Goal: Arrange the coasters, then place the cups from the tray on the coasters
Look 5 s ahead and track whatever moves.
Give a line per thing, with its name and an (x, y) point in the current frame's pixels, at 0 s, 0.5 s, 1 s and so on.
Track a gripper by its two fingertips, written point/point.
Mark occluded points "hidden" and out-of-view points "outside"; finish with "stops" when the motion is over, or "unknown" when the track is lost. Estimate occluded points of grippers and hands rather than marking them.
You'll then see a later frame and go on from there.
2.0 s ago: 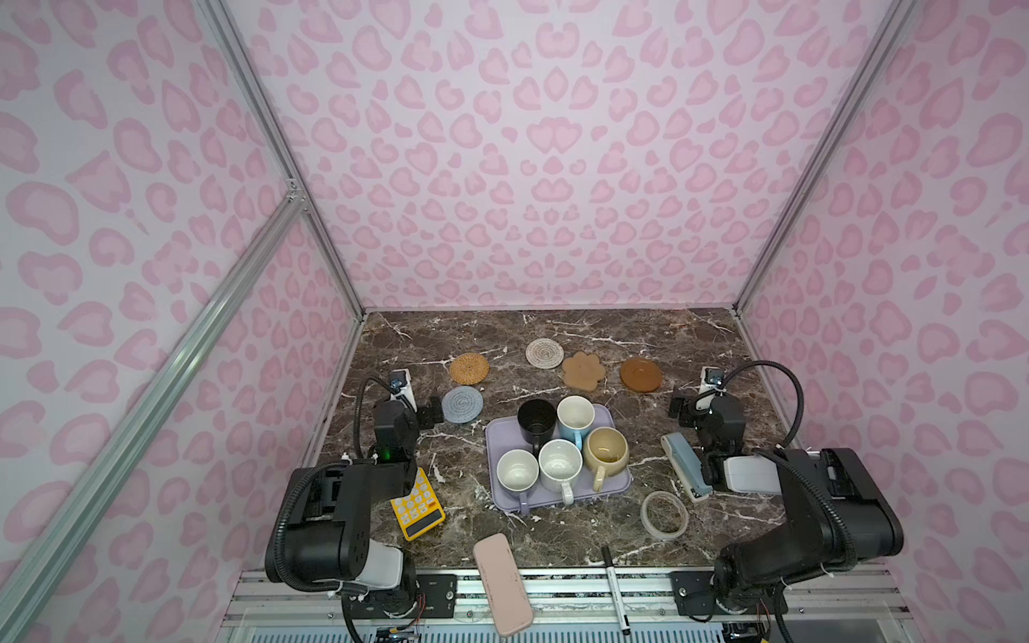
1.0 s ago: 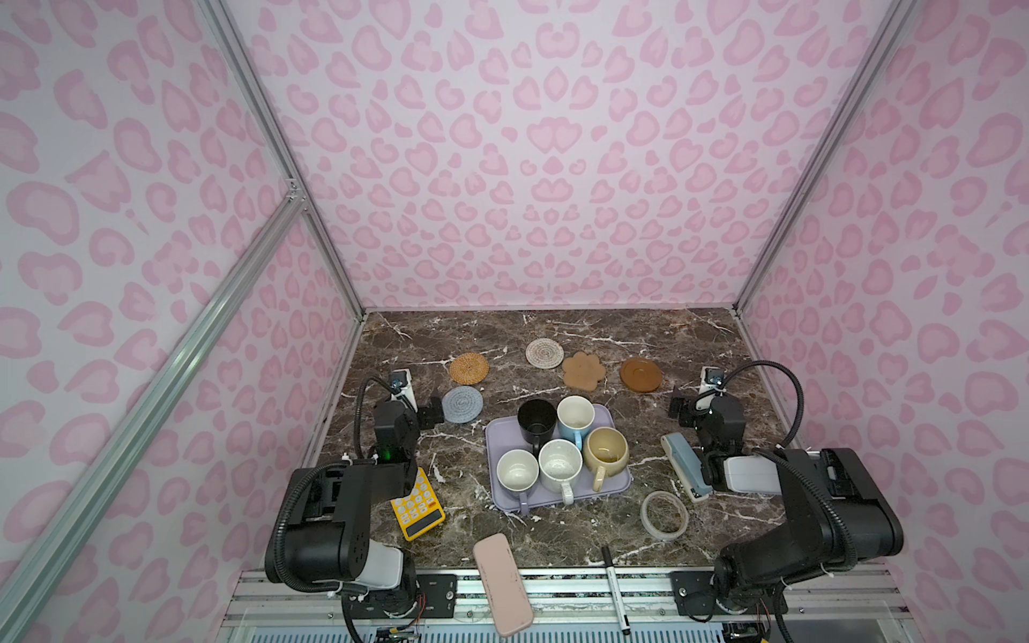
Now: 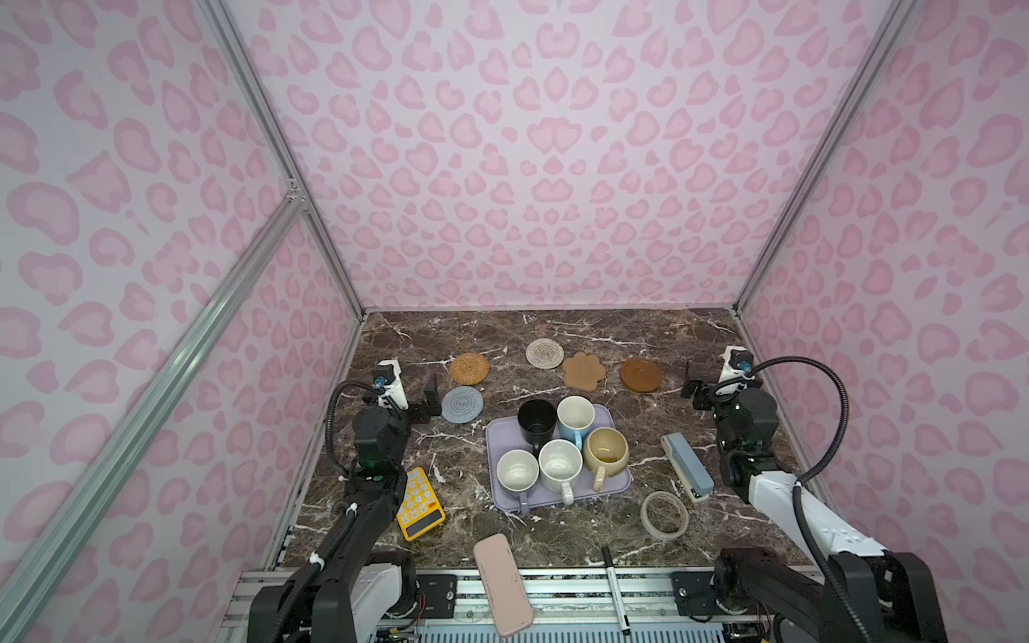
blue-grey round coaster: (461, 403) (461, 403) (461, 403) (461, 403) (461, 403) (461, 403) (461, 403) (461, 403) (469, 400) (486, 391) (499, 380)
robot's left gripper: (393, 376)/(435, 375) (400, 366)/(434, 357) (431, 368)/(467, 354) (439, 370)/(469, 361) (437, 376)/(466, 370) (436, 377)/(460, 371) (435, 368)/(463, 360) (455, 388)/(479, 381) (475, 410)/(495, 405) (505, 393)/(523, 389) (518, 374)/(535, 369)
robot's right gripper: (688, 363)/(733, 366) (652, 357)/(690, 359) (581, 352)/(616, 342) (540, 349)/(569, 335) (535, 356)/(561, 343) (537, 364)/(562, 351) (544, 359)/(569, 346) (546, 346)/(571, 334) (545, 355)/(569, 344) (550, 356)/(574, 345) (563, 356)/(587, 346)

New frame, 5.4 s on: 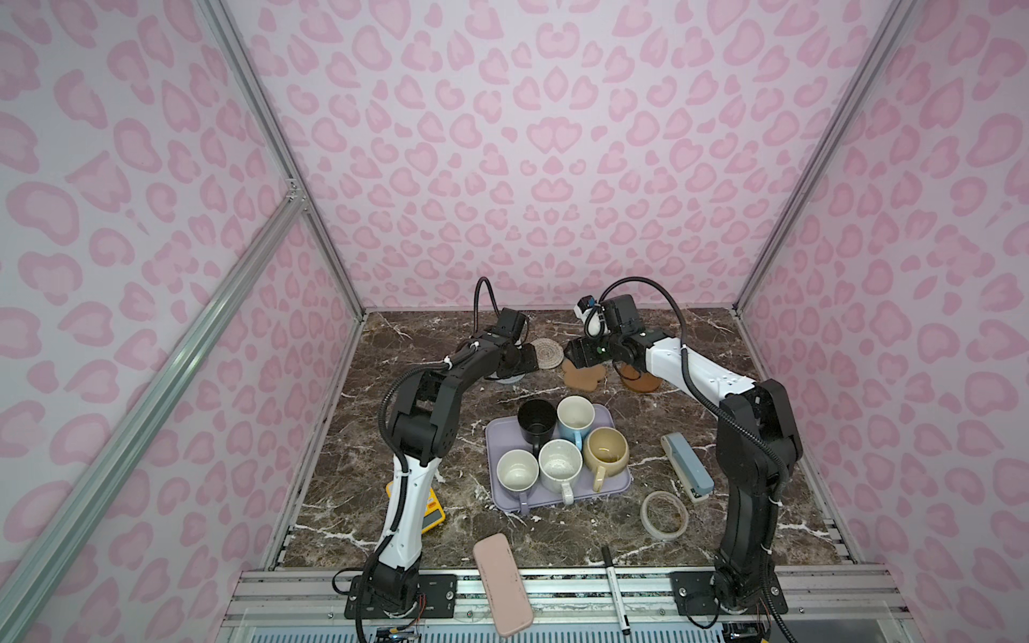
robot's left gripper: (519, 370)/(538, 365) (519, 372)/(539, 366) (504, 364)/(532, 353) (491, 388)/(524, 375) (493, 390)/(524, 375) (499, 386)/(531, 371) (500, 384)/(531, 369) (509, 374)/(543, 363) stops
robot's right gripper: (565, 353)/(589, 344) (564, 354)/(588, 346) (556, 349)/(578, 344) (545, 354)/(565, 346) (546, 357)/(563, 349) (557, 368)/(574, 361) (554, 352)/(573, 344) (578, 368)/(613, 364) (585, 390)/(619, 389) (588, 386)/(617, 385) (592, 371)/(617, 368)

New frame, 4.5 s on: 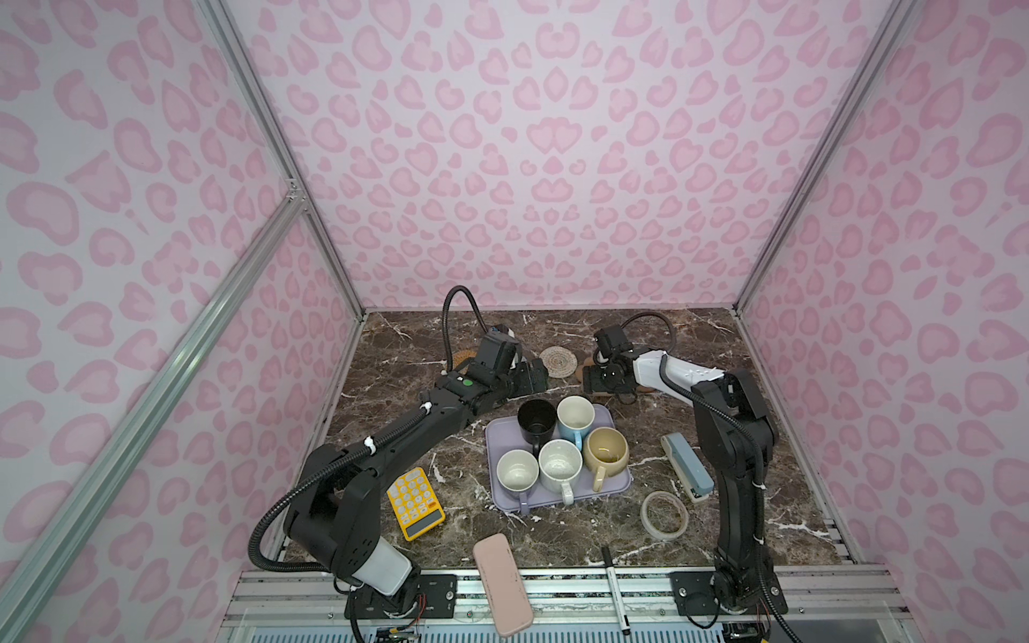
robot's left gripper: (510, 380)/(547, 372) (510, 379)/(547, 371) (509, 373)/(546, 365) (510, 372)/(548, 364) (511, 377)/(548, 369) (510, 371)/(548, 364) (544, 360)/(583, 360) (562, 358)/(600, 361) (564, 362)/(601, 364) stops
robot's right gripper: (588, 386)/(617, 385) (592, 371)/(617, 368) (591, 358)/(617, 352) (591, 369)/(615, 364) (591, 373)/(616, 371) (593, 362)/(629, 361) (635, 370)/(667, 375) (649, 376)/(674, 381) (648, 375)/(668, 378) (651, 368)/(668, 371) (648, 363)/(671, 366)

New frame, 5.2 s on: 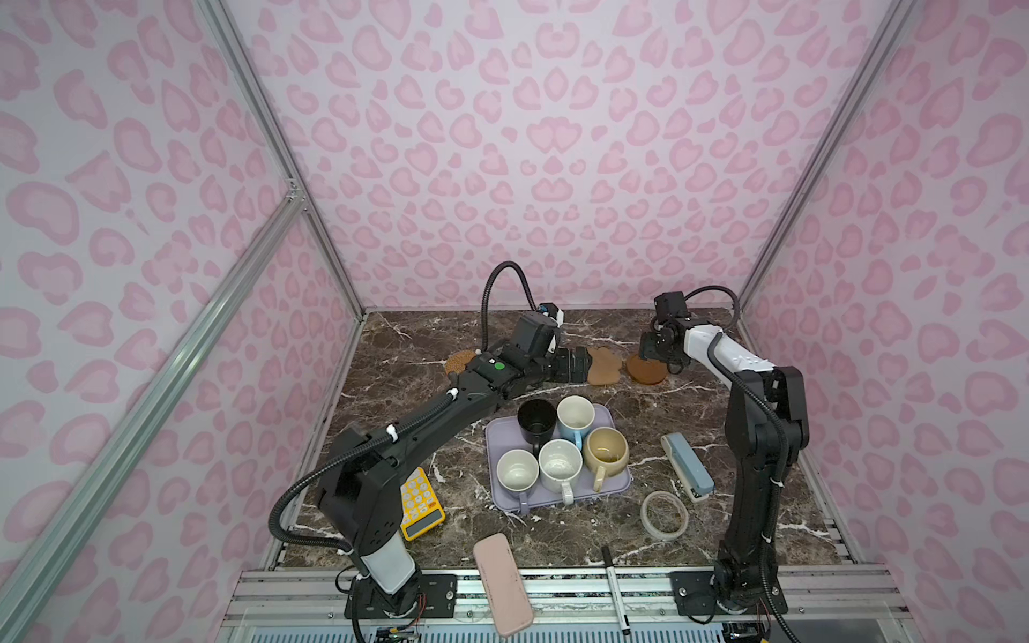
robot's left gripper: (553, 358)/(591, 360) (504, 379)/(545, 380) (466, 409)/(506, 404) (488, 431)/(520, 428) (518, 439)/(539, 441) (523, 440)/(541, 442) (527, 437)/(543, 439) (527, 439)/(542, 440) (530, 437)/(538, 438) (527, 436)/(533, 437) (521, 429)/(528, 430)
robot's right gripper: (646, 352)/(675, 356) (627, 363)/(670, 357) (612, 408)/(652, 395) (593, 415)/(628, 400) (586, 416)/(620, 401) (587, 416)/(622, 401) (588, 415)/(623, 400) (588, 416)/(624, 401) (587, 417)/(622, 403) (582, 414)/(616, 399) (575, 412)/(608, 395)

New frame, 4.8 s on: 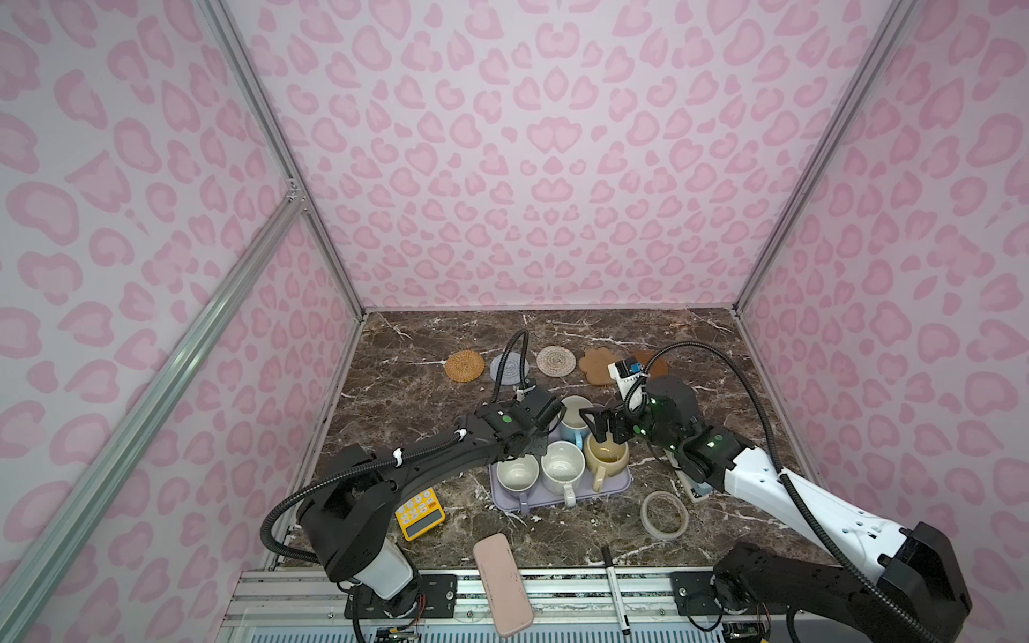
black mug: (537, 418) (525, 401) (491, 367) (470, 351) (464, 348) stops
robot's left gripper: (525, 434)/(531, 434) (514, 415)/(521, 416) (473, 386)/(479, 385) (460, 375)/(466, 373) (459, 365)/(465, 364) (462, 368)/(467, 367) (460, 373)/(466, 372) (460, 369)/(466, 367) (462, 365)/(468, 364) (455, 368)/(474, 365) (440, 372)/(479, 363)
robot's right gripper: (580, 412)/(614, 397) (561, 407)/(593, 389) (533, 383)/(566, 369) (519, 377)/(549, 365) (517, 370)/(547, 359) (518, 372)/(547, 362) (520, 375)/(549, 364) (521, 375)/(551, 364) (522, 377)/(552, 366) (523, 376)/(553, 365) (542, 382)/(578, 370)

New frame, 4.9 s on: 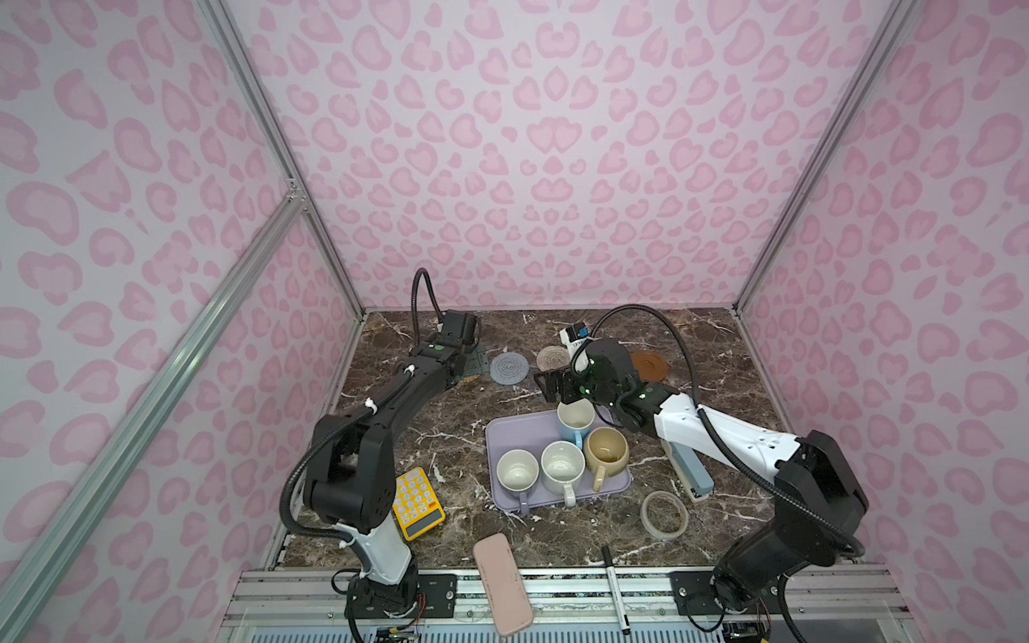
light blue mug: (576, 420) (576, 420) (576, 420) (574, 417) (573, 414) (570, 411) (567, 406) (557, 387) (537, 371) (514, 357) (507, 355)
robot's left gripper: (440, 368)/(478, 360) (475, 396)/(514, 390) (506, 412)/(542, 410) (511, 411)/(547, 409) (509, 411)/(545, 408) (510, 410)/(545, 408) (502, 410)/(538, 407) (490, 409)/(526, 403) (470, 386)/(502, 373) (458, 386)/(491, 371) (458, 386)/(490, 372)
robot's right gripper: (534, 377)/(568, 366) (581, 420)/(609, 410) (572, 437)/(587, 431) (572, 436)/(581, 433) (570, 432)/(581, 428) (569, 429)/(579, 425) (573, 424)/(576, 423) (566, 406)/(570, 405) (531, 367)/(535, 366) (512, 359)/(516, 359) (510, 361)/(514, 360)

